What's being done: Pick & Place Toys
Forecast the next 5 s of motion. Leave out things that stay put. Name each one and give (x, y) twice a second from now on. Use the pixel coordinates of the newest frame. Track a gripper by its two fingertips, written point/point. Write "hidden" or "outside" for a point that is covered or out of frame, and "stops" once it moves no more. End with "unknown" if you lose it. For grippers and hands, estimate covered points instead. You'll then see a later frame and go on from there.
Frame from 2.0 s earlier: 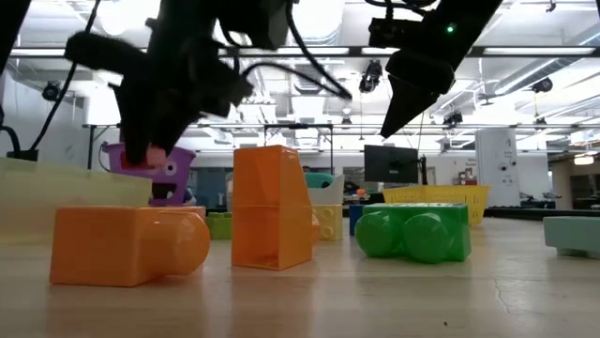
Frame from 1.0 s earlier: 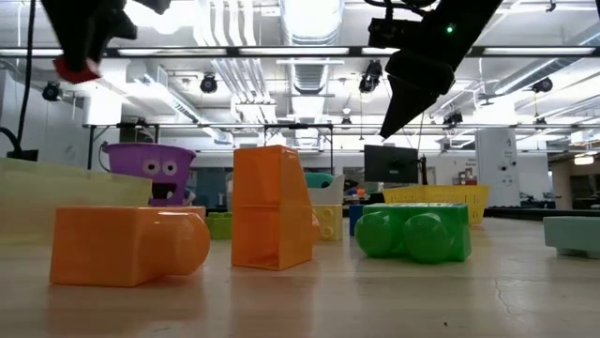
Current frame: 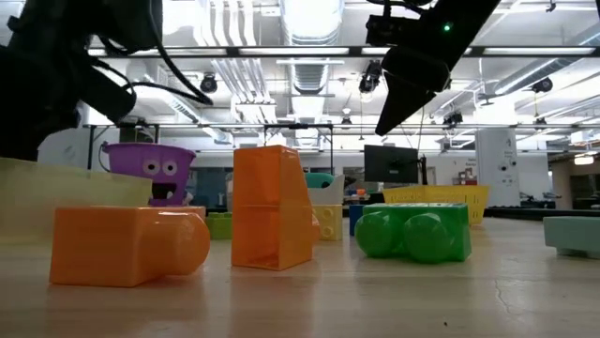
robot's left gripper: (0, 180)/outside outside (3, 217)/outside (16, 219)/outside (16, 220)/outside outside (20, 176)/outside (50, 139)/(25, 134) (138, 153)/(101, 141) (176, 149)/(144, 138) (187, 142)/(158, 136)
robot's right gripper: (379, 134)/(386, 129) (377, 134)/(384, 129) (377, 133)/(383, 129) (377, 133)/(383, 129) (375, 133)/(382, 128) (375, 132)/(382, 128) (375, 132)/(382, 128) (375, 132)/(382, 128) (396, 144)/(398, 141) (483, 148)/(478, 158) (558, 192)/(570, 198)

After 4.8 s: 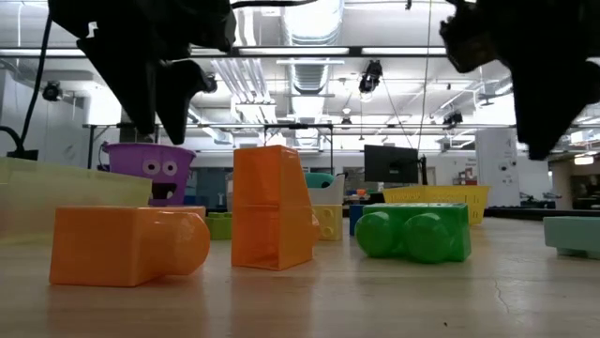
pale mint toy block: (577, 237) (581, 235) (583, 235) (582, 235) (530, 179) (400, 41) hidden hidden hidden hidden hidden
robot's left gripper: (180, 144)/(149, 134) (188, 137)/(157, 130) (187, 136)/(156, 128) (187, 136)/(156, 128) (193, 128)/(166, 118) (259, 38)/(245, 29) outside outside outside outside outside
robot's right gripper: (525, 146)/(536, 161) (561, 222)/(574, 219) (589, 252)/(590, 231) (598, 254)/(593, 241) (561, 230)/(555, 220) (398, 40)/(394, 55) outside outside outside outside outside

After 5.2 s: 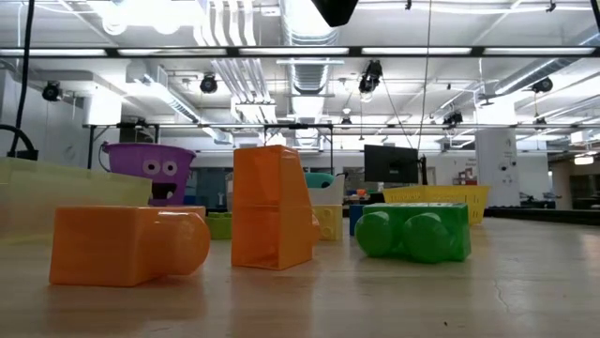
red toy block: hidden hidden hidden hidden hidden hidden hidden hidden hidden (13, 220) (29, 219)
pale mint toy block: hidden hidden (173, 21) (127, 71) (70, 134) (51, 170) hidden hidden hidden hidden hidden
robot's left gripper: outside outside (209, 13)/(200, 7) (133, 71)/(133, 68) (79, 132)/(80, 134) (56, 191)/(57, 194) (58, 198)/(60, 200) (58, 209)/(59, 213) (55, 209)/(58, 215) (44, 207)/(50, 216) (98, 165)/(104, 158)
robot's right gripper: outside outside outside/(297, 44) (325, 72)/(328, 107) (351, 121)/(352, 145) (351, 116)/(353, 142) (354, 118)/(355, 144) (354, 118)/(355, 144) (360, 124)/(359, 148) (359, 124)/(359, 148) (401, 172)/(412, 176)

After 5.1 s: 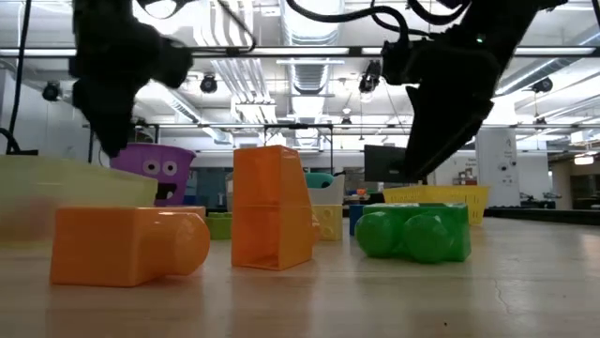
robot's left gripper: (116, 156)/(122, 147) (127, 140)/(132, 128) (143, 128)/(149, 114) (144, 122)/(151, 107) (143, 122)/(151, 107) (179, 112)/(179, 98) outside outside outside outside outside
robot's right gripper: (406, 176)/(417, 179) (434, 217)/(443, 213) (417, 214)/(432, 211) (411, 241)/(429, 230) (428, 240)/(435, 234) (425, 205)/(427, 204) (374, 3)/(371, 26) outside outside outside outside

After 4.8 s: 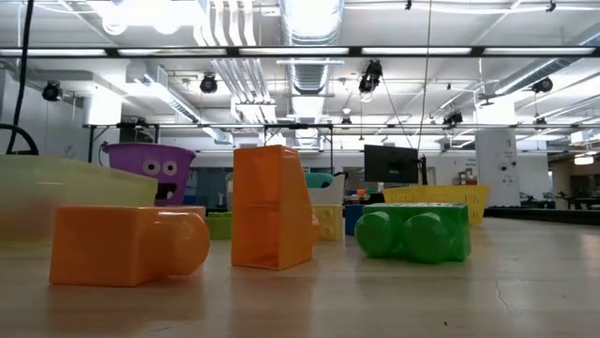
turquoise toy block: hidden hidden hidden hidden (140, 88) (107, 106) (73, 161) (52, 141) (11, 139) hidden hidden
robot's left gripper: outside outside outside outside (161, 84)/(161, 79) (106, 113)/(103, 109) (70, 178)/(63, 177) (49, 177)/(37, 172) outside outside outside
robot's right gripper: outside outside outside outside/(313, 11) (346, 77)/(345, 97) (365, 141)/(368, 149) (365, 128)/(368, 136) (367, 131)/(370, 139) (372, 131)/(372, 139) stops

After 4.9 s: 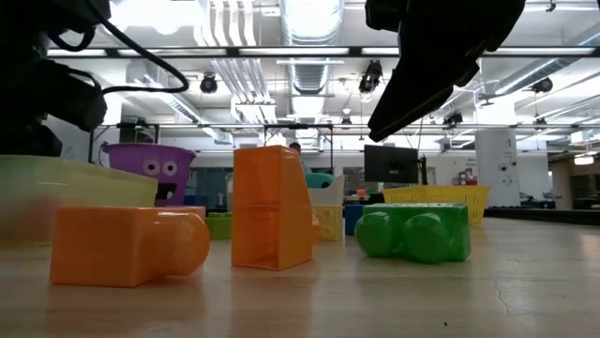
robot's left gripper: outside outside outside outside outside outside (106, 131)/(96, 112) (178, 98)/(197, 81) (185, 93)/(202, 76) stops
robot's right gripper: (372, 130)/(373, 139) (374, 129)/(374, 139) (374, 129)/(373, 139) (374, 129)/(373, 139) (374, 129)/(373, 139) (373, 129)/(374, 140) (383, 177)/(398, 182) (352, 208)/(370, 203) (362, 231)/(372, 222) (374, 215)/(383, 208) (374, 224)/(392, 211)

